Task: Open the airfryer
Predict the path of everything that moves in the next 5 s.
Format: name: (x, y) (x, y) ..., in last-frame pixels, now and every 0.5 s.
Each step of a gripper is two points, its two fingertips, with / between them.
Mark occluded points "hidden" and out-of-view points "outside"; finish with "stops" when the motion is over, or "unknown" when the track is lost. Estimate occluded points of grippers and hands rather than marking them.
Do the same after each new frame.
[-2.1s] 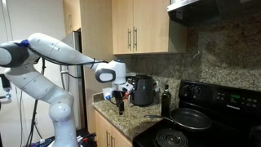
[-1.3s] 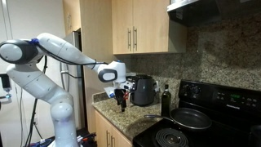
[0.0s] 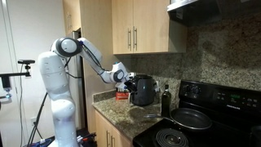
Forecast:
gripper: (136, 94)/(131, 92) (137, 94)/(132, 92) (137, 93)/(132, 90) (137, 92)/(132, 89) (137, 92)/(132, 89) (137, 93)/(133, 89) (138, 94)/(133, 90) (138, 94)/(133, 90) (135, 91)/(131, 87) (131, 87)/(128, 83) (131, 89)/(128, 85)

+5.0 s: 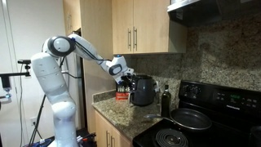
gripper: (131, 89)/(128, 85) (133, 91)/(129, 87) (134, 93)/(130, 89) (135, 94)/(131, 90) (136, 94)/(132, 90) (137, 94)/(133, 90) (136, 91)/(132, 87) (132, 92)/(129, 87) (129, 92)/(124, 88) (129, 92)/(124, 89) (130, 94)/(125, 92)

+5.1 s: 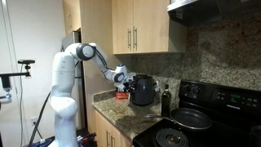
gripper: (131, 94)/(125, 92) (134, 95)/(128, 93) (134, 95)/(131, 94) (133, 95)/(131, 94) (133, 95)/(131, 94) (132, 95)/(130, 95) (131, 96)/(129, 95) (129, 97)/(127, 96) (128, 97)/(127, 96) stops

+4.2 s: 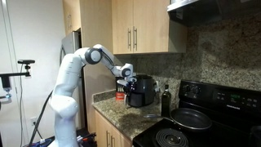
gripper: (128, 97)/(126, 96) (128, 98)/(126, 97) (128, 98)/(125, 97) (127, 98)/(125, 97) (126, 98)/(122, 95) (127, 97)/(122, 94) (128, 97)/(122, 94) (131, 96)/(125, 93) (131, 96)/(125, 93) (131, 96)/(127, 94) (132, 95)/(130, 94)

